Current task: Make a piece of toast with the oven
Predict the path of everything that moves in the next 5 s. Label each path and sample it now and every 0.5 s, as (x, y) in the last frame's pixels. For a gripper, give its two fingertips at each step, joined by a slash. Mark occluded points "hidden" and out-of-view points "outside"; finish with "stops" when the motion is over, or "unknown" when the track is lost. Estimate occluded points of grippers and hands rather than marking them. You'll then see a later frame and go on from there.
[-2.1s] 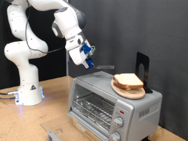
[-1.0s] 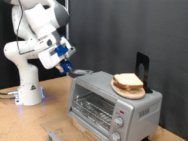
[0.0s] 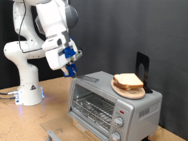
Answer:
metal spatula with blue grip block: (77, 72) (87, 75) (93, 76) (93, 74) (94, 72) (94, 70) (96, 71) (99, 71) (101, 72) (103, 72) (105, 73)
slice of white bread: (128, 81) (128, 81) (128, 81) (128, 81) (128, 80) (129, 80) (130, 81) (133, 81) (134, 82) (134, 82) (135, 83)
gripper: (68, 74)/(73, 71) (79, 80)/(83, 76) (86, 79)/(89, 75) (86, 77)/(89, 73) (85, 74)/(88, 70) (86, 73)/(88, 69) (89, 73)/(92, 69) (92, 73)/(95, 69) (94, 75)/(97, 70) (95, 74)/(98, 70) (97, 75)/(101, 71)

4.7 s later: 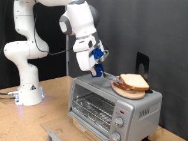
metal spatula with blue grip block: (103, 72) (106, 73) (109, 75) (114, 77) (119, 78) (121, 77) (126, 73) (126, 68) (122, 66) (120, 63) (116, 64)
slice of white bread: (134, 82) (135, 83) (136, 84) (139, 85) (144, 85) (147, 85) (151, 79) (153, 74) (149, 74) (143, 72) (139, 72)
gripper: (96, 74)/(99, 70) (98, 75)/(102, 71) (102, 77)/(105, 73) (108, 78)/(111, 75) (111, 79)/(114, 76) (111, 79)/(115, 77) (119, 75)/(122, 73) (119, 70)/(121, 68) (116, 69)/(118, 67) (114, 65)/(116, 63) (111, 66)/(113, 64)

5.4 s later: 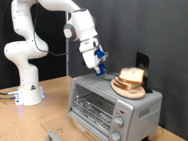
metal spatula with blue grip block: (106, 70) (101, 70) (97, 68) (93, 65) (93, 67) (94, 70) (96, 72) (98, 72) (100, 71) (103, 70) (109, 72)
gripper: (99, 72)/(101, 69) (90, 76)/(93, 73) (89, 71)/(93, 68) (84, 67)/(87, 64) (84, 69)/(88, 66) (85, 72)/(89, 69) (87, 74)/(91, 71) (91, 74)/(95, 71) (93, 72)/(96, 69) (96, 72)/(98, 68) (101, 73)/(104, 70)

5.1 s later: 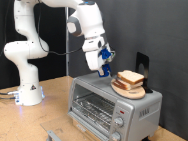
metal spatula with blue grip block: (110, 72) (115, 71) (114, 70) (109, 67) (106, 64) (98, 62) (82, 62) (72, 63) (59, 71) (47, 85) (47, 94)
slice of white bread: (131, 77) (131, 77) (129, 76) (124, 72) (121, 69) (113, 67) (96, 66) (85, 67) (73, 76) (61, 92) (62, 101)
gripper: (103, 74)/(106, 70) (109, 72)/(111, 69) (108, 71)/(110, 68) (102, 69)/(105, 66) (97, 65)/(100, 62) (91, 65)/(93, 62) (73, 65)/(77, 62) (64, 64)/(68, 61) (51, 73)/(54, 70) (36, 89)/(42, 86) (37, 96)/(42, 92)

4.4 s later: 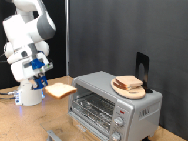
metal spatula with blue grip block: (47, 83) (47, 92) (52, 100) (65, 101) (75, 96) (73, 95) (67, 96) (65, 95) (66, 93) (63, 94) (57, 92)
slice of white bread: (61, 90) (61, 99) (67, 108) (83, 109) (93, 104) (94, 103) (93, 104) (94, 105) (97, 104) stops
gripper: (38, 86)/(43, 83) (36, 95)/(42, 92) (41, 103)/(45, 99) (60, 104)/(61, 100) (72, 99)/(72, 96) (71, 96)/(70, 93) (62, 99)/(63, 95) (59, 97)/(60, 93) (64, 95)/(65, 92) (58, 96)/(60, 92) (47, 94)/(51, 90)

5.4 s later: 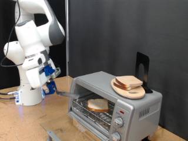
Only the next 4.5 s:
metal spatula with blue grip block: (57, 89) (62, 68) (69, 63) (79, 63) (90, 65) (98, 68) (97, 72) (95, 75) stops
gripper: (49, 91)/(52, 87) (54, 71)/(56, 68) (58, 67)/(60, 64) (78, 61)/(78, 58) (91, 64)/(91, 61) (95, 71)/(94, 68) (94, 74)/(94, 69) (93, 79)/(91, 74) (93, 79)/(92, 76) (94, 79)/(92, 75)

